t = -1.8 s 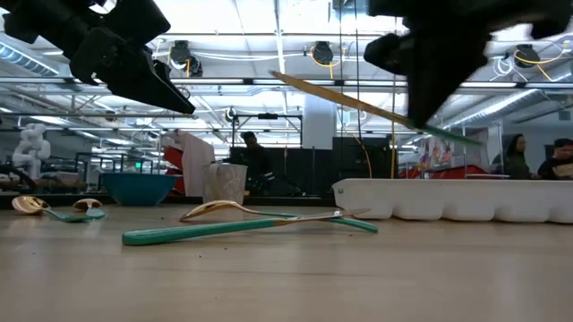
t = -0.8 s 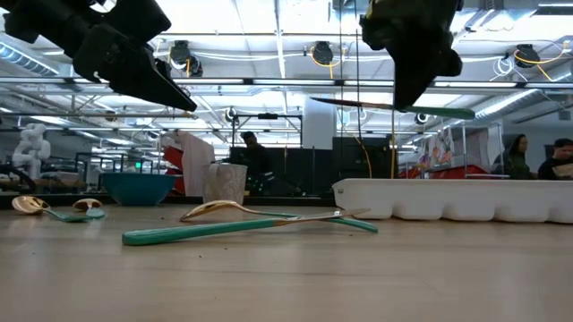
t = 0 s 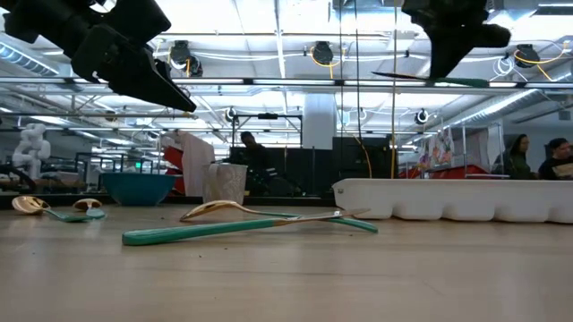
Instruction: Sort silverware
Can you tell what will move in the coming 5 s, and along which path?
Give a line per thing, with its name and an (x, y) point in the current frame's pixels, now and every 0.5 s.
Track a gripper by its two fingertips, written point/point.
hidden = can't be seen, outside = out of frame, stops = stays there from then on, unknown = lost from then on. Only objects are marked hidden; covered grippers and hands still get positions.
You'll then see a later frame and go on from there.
gold knife with green handle: (431, 80) (466, 93) (462, 147) (466, 173) (470, 179) hidden hidden hidden hidden hidden hidden
robot's left gripper: (195, 108)/(189, 107) (195, 108)/(189, 107) (195, 108)/(189, 107) (195, 108)/(189, 107) (194, 108)/(188, 107) (193, 110)/(186, 109) (193, 110)/(186, 110) (193, 111)/(185, 111) (192, 111)/(185, 112) (197, 104)/(192, 101) (216, 60)/(212, 51)
robot's right gripper: (432, 81)/(432, 81) (460, 95)/(460, 95) (464, 149)/(464, 149) (471, 178)/(471, 178) (471, 180)/(471, 180) (474, 188)/(474, 188) (487, 200)/(487, 200) (485, 211)/(486, 211) (472, 208)/(488, 210) (449, 186)/(464, 188) (416, 124)/(426, 128)

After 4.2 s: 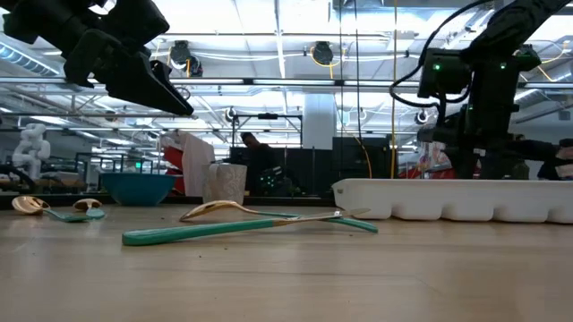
robot's left gripper: (192, 111)/(185, 111) (202, 95)/(198, 90) (219, 37)/(212, 25) (205, 66)/(200, 58) (188, 90)/(183, 83) (186, 91)/(181, 84) (186, 91)/(181, 84) (183, 99)/(177, 92) stops
robot's right gripper: (460, 199)/(476, 201) (438, 170)/(451, 172) (385, 76)/(389, 83) (331, 68)/(323, 75) (300, 132)/(286, 130) (333, 188)/(301, 178) (310, 179)/(276, 166) (290, 193)/(260, 179) (306, 227)/(275, 213) (306, 226)/(284, 218) (295, 222)/(294, 221)

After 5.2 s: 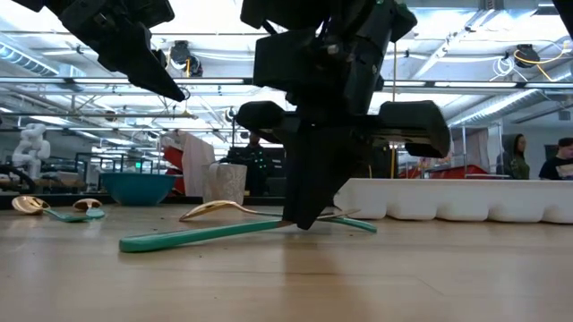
gold knife with green handle: (240, 230) (253, 210) (266, 190) (311, 194) (378, 215) (445, 235) (445, 235) (449, 234) (452, 232) (451, 232) (450, 204)
robot's left gripper: (183, 99)/(177, 93) (183, 99)/(177, 93) (183, 99)/(177, 93) (183, 99)/(177, 93) (183, 99)/(177, 93) (183, 99)/(176, 93) (182, 98)/(174, 93) (171, 122)/(162, 119) (175, 118)/(165, 115) stops
robot's right gripper: (298, 223)/(298, 223) (298, 201)/(297, 201) (303, 160)/(303, 160) (350, 98)/(350, 98) (379, 37)/(379, 37) (507, 177)/(475, 179) (381, 171)/(379, 175) (409, 230)/(406, 225) (458, 272)/(442, 261) (448, 264)/(446, 264) (448, 218)/(448, 218)

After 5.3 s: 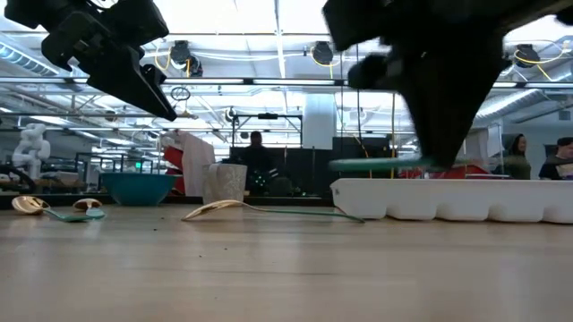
gold knife with green handle: (448, 164) (475, 83) (501, 61) (520, 135) (473, 152) (470, 173) hidden hidden hidden hidden hidden
robot's left gripper: (175, 118)/(165, 115) (176, 117)/(167, 114) (184, 111)/(177, 108) (196, 99)/(195, 95) (197, 99)/(196, 96) (196, 101)/(195, 98) (198, 104)/(198, 103) stops
robot's right gripper: (440, 167)/(440, 167) (477, 83)/(477, 83) (495, 59)/(495, 59) (521, 125)/(521, 125) (473, 146)/(473, 146) (466, 170)/(466, 170) (472, 198)/(472, 198) (466, 203)/(466, 203) (468, 206)/(468, 206) (464, 209)/(464, 209) (468, 208)/(462, 208)

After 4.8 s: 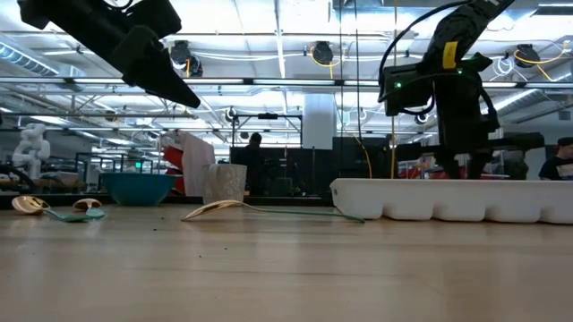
gold spoon with green handle: (273, 212) (273, 212) (273, 212) (273, 212) (273, 212) (273, 212) (273, 212) (269, 208) (262, 202) (255, 196) (229, 47)
robot's left gripper: (199, 105)/(199, 104) (199, 105)/(199, 104) (199, 105)/(199, 104) (200, 103)/(197, 99) (186, 119)/(183, 115) (172, 132)/(168, 130) (173, 131)/(170, 129) (173, 131)/(170, 128) (173, 131)/(169, 129) (172, 132)/(169, 130) (169, 135)/(165, 133)
robot's right gripper: (465, 209)/(463, 209) (475, 208)/(460, 208) (442, 170)/(425, 169) (368, 83)/(362, 86) (282, 95)/(280, 100) (245, 160)/(243, 155) (240, 183)/(233, 165) (233, 208)/(227, 187) (231, 211)/(230, 204) (213, 196)/(213, 195) (182, 35)/(182, 35)

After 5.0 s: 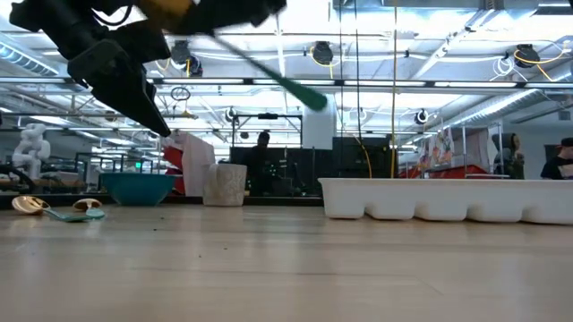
gold spoon with green handle: (229, 47) hidden hidden hidden (393, 66) (380, 104) (375, 133) (378, 145) (383, 154) (387, 161) hidden
robot's left gripper: (169, 135)/(165, 133) (170, 134)/(166, 132) (171, 133)/(168, 131) (173, 131)/(171, 128) (172, 132)/(171, 128) (174, 131)/(173, 128) (174, 131)/(173, 128) (174, 131)/(173, 128) (173, 132)/(172, 129) (175, 130)/(174, 127) (178, 127)/(177, 124)
robot's right gripper: (182, 35)/(182, 35) outside outside outside (380, 39)/(380, 39) (369, 98)/(369, 98) (364, 134)/(364, 134) (361, 134)/(362, 134) (373, 142)/(373, 142) (377, 169)/(377, 169) (369, 189)/(369, 189)

